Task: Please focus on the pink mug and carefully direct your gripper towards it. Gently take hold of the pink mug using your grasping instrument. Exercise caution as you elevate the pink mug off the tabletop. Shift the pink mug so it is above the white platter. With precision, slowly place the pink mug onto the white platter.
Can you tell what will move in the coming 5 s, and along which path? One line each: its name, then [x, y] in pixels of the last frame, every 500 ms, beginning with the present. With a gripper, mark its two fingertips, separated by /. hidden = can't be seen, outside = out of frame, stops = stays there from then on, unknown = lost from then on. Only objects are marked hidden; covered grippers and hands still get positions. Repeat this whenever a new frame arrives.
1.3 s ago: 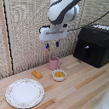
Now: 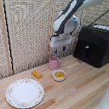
pink mug: [54, 63] [54, 63] [54, 63] [54, 63] [54, 63] [54, 62] [54, 52] [52, 44] [43, 46] [32, 53] [25, 69]
gripper: [64, 51]/[57, 53] [62, 54]/[55, 56] [63, 58]/[57, 60] [64, 60]/[57, 62] [60, 61]/[57, 62] [57, 61]/[57, 61] [58, 50]/[58, 51] [55, 43]/[55, 43] [46, 44]/[46, 44] [36, 51]/[35, 51] [28, 66]/[28, 67]

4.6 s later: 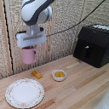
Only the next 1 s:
pink mug: [29, 55] [24, 73] [24, 82]
gripper: [34, 53]/[33, 54] [28, 70]/[28, 70] [29, 82]/[29, 82]

